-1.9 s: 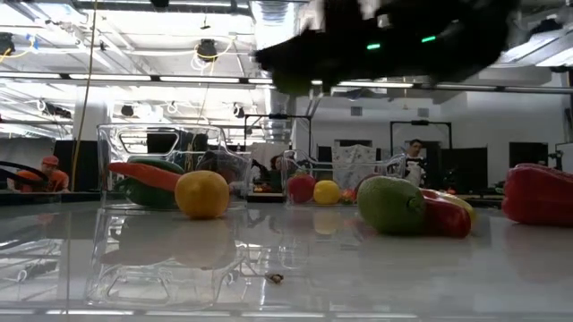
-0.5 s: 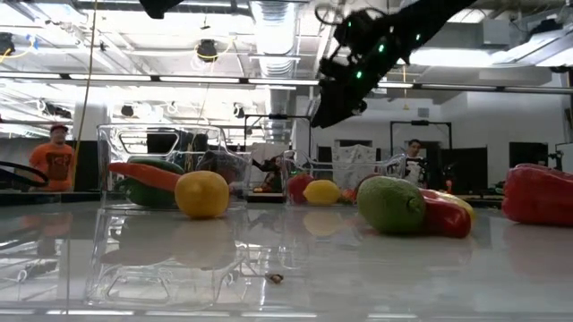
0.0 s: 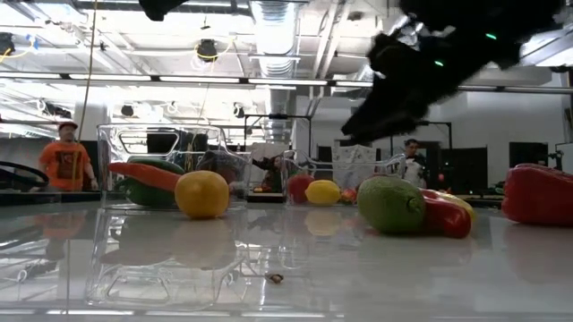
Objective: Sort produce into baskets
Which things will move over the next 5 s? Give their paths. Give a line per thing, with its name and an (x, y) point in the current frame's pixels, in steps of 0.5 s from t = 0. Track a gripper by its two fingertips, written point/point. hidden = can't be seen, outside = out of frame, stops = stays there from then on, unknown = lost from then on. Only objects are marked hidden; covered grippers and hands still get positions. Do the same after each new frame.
yellow corn cob: (445, 207) (445, 207) (461, 207) (445, 187) (355, 139) (266, 118) (235, 139) (205, 159) (186, 172) stops
green lime: (391, 205) (391, 205) (391, 205) (391, 205) (391, 205) (391, 205) (391, 205) (391, 205) (392, 205) (397, 206) (390, 174)
long red chili pepper: (426, 214) (426, 214) (426, 214) (426, 214) (426, 214) (426, 214) (426, 214) (426, 214) (428, 213) (441, 211) (450, 206)
robot's right gripper: (341, 133)/(350, 144) (374, 188)/(389, 193) (377, 214)/(393, 219) (380, 210)/(387, 211) (298, 101)/(304, 108) (204, 79)/(211, 88) (172, 85)/(185, 99) (218, 96)/(228, 107) (319, 158)/(317, 160) (327, 245)/(326, 227) (326, 240)/(324, 225)

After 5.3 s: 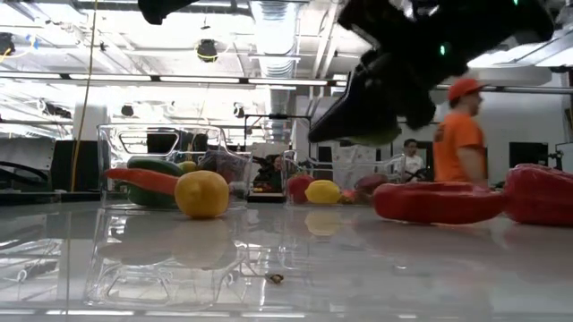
green lime: (372, 123) (361, 133) (350, 146) (338, 172) (329, 193) stops
long red chili pepper: (438, 203) (439, 205) (441, 207) (441, 207) (440, 206) (434, 203) (400, 179) (269, 98) (184, 154) (188, 176) (188, 176)
orange carrot: (162, 183) (162, 183) (162, 183) (162, 183) (162, 183) (162, 183) (162, 183) (162, 183) (163, 185) (166, 198) (166, 198)
robot's right gripper: (310, 146)/(313, 138) (312, 118)/(321, 112) (320, 133)/(331, 132) (327, 114)/(337, 119) (376, 162)/(384, 171) (381, 214)/(390, 213) (362, 195)/(367, 193) (239, 104)/(247, 109) (168, 101)/(181, 112) (197, 81)/(204, 90) (348, 115)/(352, 117)

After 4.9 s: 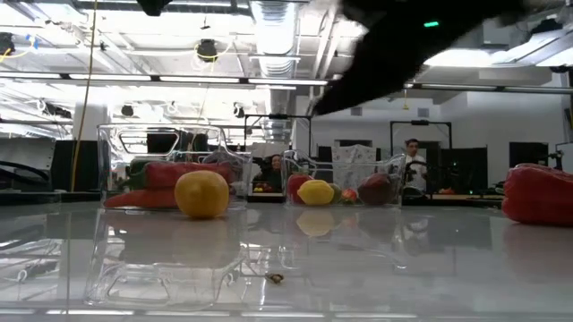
red bell pepper: (543, 195) (543, 195) (551, 196) (552, 196) (552, 195) (552, 195) (550, 195) (542, 195) (509, 194) (472, 193) (471, 194)
robot's right gripper: (310, 113)/(315, 114) (451, 160)/(454, 159) (484, 189)/(491, 189) (485, 187)/(490, 187) (458, 163)/(461, 162) (470, 130)/(462, 135) (552, 159)/(534, 163) (534, 188)/(517, 174) (503, 160)/(489, 142) (482, 134)/(479, 127) (468, 158)/(473, 152)

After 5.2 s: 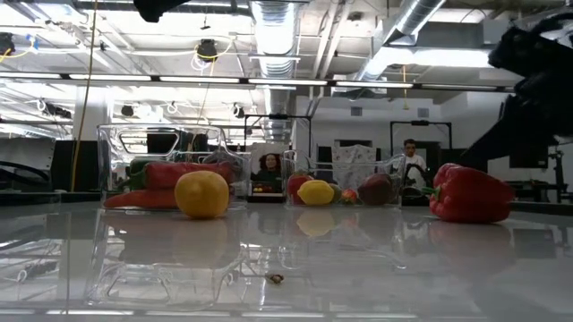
red bell pepper: (471, 194) (474, 191) (476, 191) (456, 181) (370, 121) (276, 98) (217, 109) (207, 150) (206, 156) stops
orange-yellow lemon: (201, 194) (201, 194) (201, 194) (201, 194) (201, 194) (201, 194) (201, 194) (201, 194) (201, 194) (188, 193) (175, 192)
robot's right gripper: (458, 159)/(463, 154) (460, 162)/(452, 159) (491, 192)/(464, 188) (479, 216)/(459, 204) (367, 136)/(364, 133) (260, 101)/(269, 107) (198, 94)/(214, 105) (238, 86)/(245, 101) (175, 138)/(203, 134) (177, 180)/(206, 166) (180, 203)/(209, 187)

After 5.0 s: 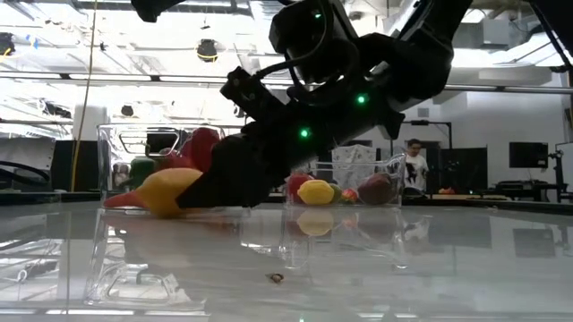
orange-yellow lemon: (175, 192) (170, 192) (170, 192) (161, 192) (150, 192) (179, 150) (280, 111) (333, 131) (339, 191) stops
robot's left gripper: outside outside outside outside outside outside outside outside outside (185, 8)/outside (155, 55)/(156, 27)
robot's right gripper: (180, 203)/(209, 187) (176, 191)/(200, 185) (158, 167)/(184, 165) (146, 182)/(173, 179) (137, 197)/(164, 189) (181, 167)/(195, 161) (282, 122)/(285, 117) (333, 140)/(344, 133) (339, 144)/(353, 140) (375, 118)/(388, 122) (417, 67)/(418, 83)

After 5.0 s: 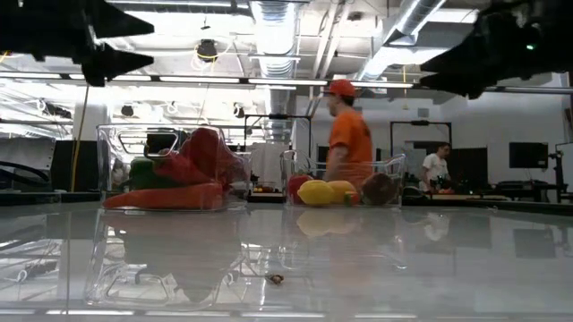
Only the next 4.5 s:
robot's left gripper: (155, 55)/(156, 27) (149, 80)/(145, 49) (150, 85)/(145, 68) stops
robot's right gripper: (417, 67)/(418, 83) (438, 62)/(432, 85) (434, 71)/(434, 89) (434, 88)/(433, 103) (435, 105)/(435, 117) stops

